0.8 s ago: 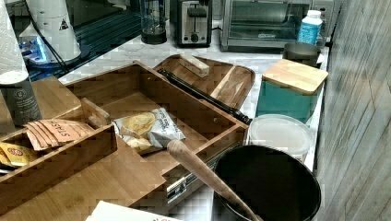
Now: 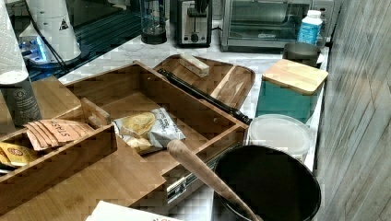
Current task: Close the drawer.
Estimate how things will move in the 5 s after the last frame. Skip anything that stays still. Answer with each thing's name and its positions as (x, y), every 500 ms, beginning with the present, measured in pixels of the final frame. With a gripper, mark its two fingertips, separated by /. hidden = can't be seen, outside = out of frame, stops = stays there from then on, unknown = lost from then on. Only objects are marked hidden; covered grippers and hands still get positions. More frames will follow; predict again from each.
wooden drawer with black handle: (154, 121) (154, 121) (154, 121) (154, 121) (154, 121) (154, 121) (154, 121) (131, 132) (105, 145) (76, 161) (70, 164)
bag of potato chips: (148, 130) (148, 130) (148, 130) (148, 130) (148, 130) (148, 130) (148, 130) (123, 142) (108, 149) hidden hidden
black robot gripper: outside outside outside (224, 61)/(229, 62) (219, 84)/(223, 85) (214, 96)/(219, 97) (211, 100)/(216, 102) (190, 110)/(194, 111) (166, 120)/(170, 122) (138, 133)/(143, 135) (133, 136)/(137, 138)

